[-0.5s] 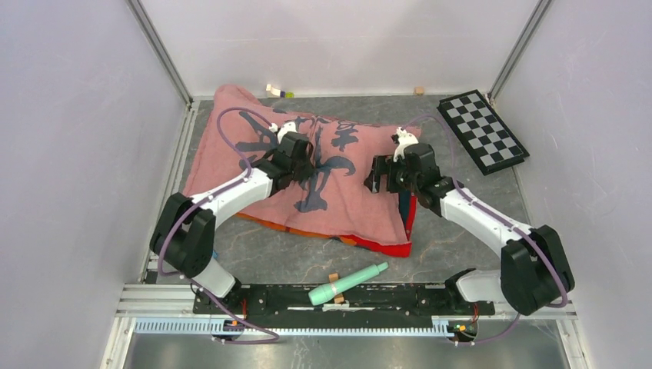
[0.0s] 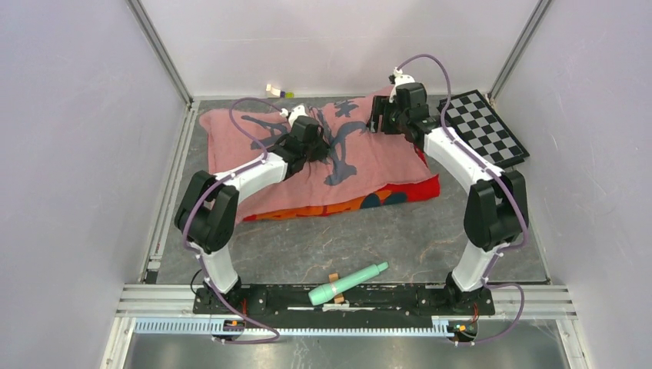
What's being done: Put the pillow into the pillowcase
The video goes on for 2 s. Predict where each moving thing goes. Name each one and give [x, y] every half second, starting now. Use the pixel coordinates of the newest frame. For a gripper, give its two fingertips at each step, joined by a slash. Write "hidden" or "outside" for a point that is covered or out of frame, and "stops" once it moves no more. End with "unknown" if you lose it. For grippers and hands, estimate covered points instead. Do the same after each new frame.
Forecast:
robot's left gripper: [326, 150]/[330, 148] [321, 170]/[329, 167] [299, 147]/[321, 141] [277, 133]/[307, 130] [264, 148]/[295, 145]
robot's right gripper: [367, 126]/[387, 125] [382, 184]/[403, 183] [381, 156]/[408, 153] [388, 134]/[416, 129] [390, 134]/[419, 128]

